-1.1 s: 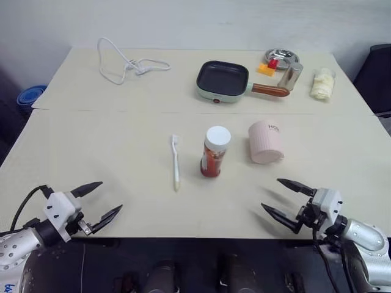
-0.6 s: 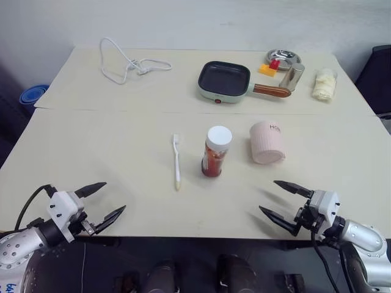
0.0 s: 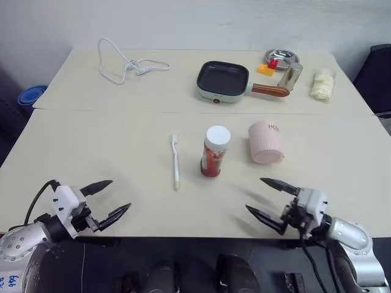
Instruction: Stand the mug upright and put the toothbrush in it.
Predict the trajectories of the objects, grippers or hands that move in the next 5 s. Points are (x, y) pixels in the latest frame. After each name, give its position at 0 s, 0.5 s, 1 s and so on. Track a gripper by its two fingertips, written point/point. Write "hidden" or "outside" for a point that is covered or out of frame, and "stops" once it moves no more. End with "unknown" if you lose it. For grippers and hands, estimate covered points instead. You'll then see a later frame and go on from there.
ketchup bottle with white cap: (214, 151) (211, 151) (199, 147) (238, 144) (363, 139) (360, 152) (365, 163) stops
pink mug: (265, 142) (265, 142) (265, 142) (265, 142) (265, 142) (265, 142) (265, 142) (265, 141) (259, 140) (243, 143) (225, 147)
left gripper: (113, 181)/(131, 203) (134, 177)/(148, 203) (132, 178)/(147, 203) (138, 173)/(155, 198) (155, 163)/(170, 190) (157, 160)/(170, 187) (153, 161)/(166, 186) (149, 162)/(161, 187) (147, 162)/(161, 187) stops
right gripper: (260, 178)/(245, 205) (221, 151)/(201, 168) (210, 150)/(191, 161) (239, 144)/(217, 152) (359, 139)/(335, 144) (361, 162)/(334, 167) (367, 187)/(336, 195) (306, 149)/(284, 162) (288, 139)/(273, 142) (257, 144)/(256, 147) (241, 141)/(239, 145)

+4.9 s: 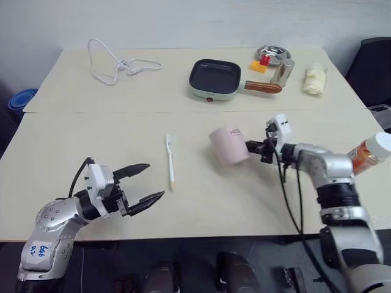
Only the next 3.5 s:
pink mug: (230, 146) (206, 151) (213, 159) (218, 161) stops
white toothbrush: (175, 162) (175, 162) (175, 162) (175, 162) (178, 161) (176, 149) (191, 130) (227, 142)
left gripper: (150, 165)/(165, 191) (141, 156)/(159, 180) (107, 169)/(128, 189) (95, 159)/(120, 167) (170, 162)/(179, 162) (180, 145)/(184, 147) (190, 117)/(195, 124) (225, 109)/(233, 124)
right gripper: (246, 142)/(244, 145) (222, 136)/(220, 144) (259, 143)/(246, 164) (285, 170)/(275, 201) (287, 172)/(275, 202) (299, 179)/(286, 212) (293, 172)/(278, 206) (283, 156)/(263, 187)

